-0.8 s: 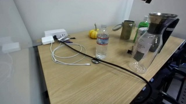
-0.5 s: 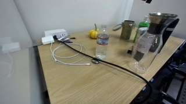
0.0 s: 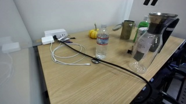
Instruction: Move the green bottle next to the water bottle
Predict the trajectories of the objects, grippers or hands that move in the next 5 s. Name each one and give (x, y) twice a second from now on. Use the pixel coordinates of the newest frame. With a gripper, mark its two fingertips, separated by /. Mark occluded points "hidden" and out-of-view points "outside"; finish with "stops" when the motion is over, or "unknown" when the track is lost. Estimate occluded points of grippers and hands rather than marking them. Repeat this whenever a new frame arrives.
gripper: (152, 5)/(146, 5) (154, 8)/(145, 10) (152, 14)/(142, 17) (149, 18)/(140, 20) (146, 19)/(139, 20) (143, 20)/(140, 20) (143, 20)/(141, 20) (146, 18)/(139, 18) (148, 17)/(138, 18) (149, 18)/(138, 19) (147, 20)/(139, 20)

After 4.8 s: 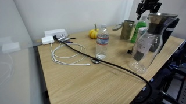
green tea bottle: (139, 31) (139, 30) (139, 30) (138, 28) (137, 21) (133, 14) (123, 14) (113, 20) (110, 29) (108, 34) (108, 35)
gripper: (148, 19)/(138, 20) (146, 20)/(140, 21) (144, 20)/(140, 20) (144, 19)/(140, 19) (144, 10)/(140, 10) (142, 1)/(138, 1) outside (118, 6)/(115, 6) (110, 17)/(108, 18) (110, 22)/(108, 23) (112, 16)/(107, 19)

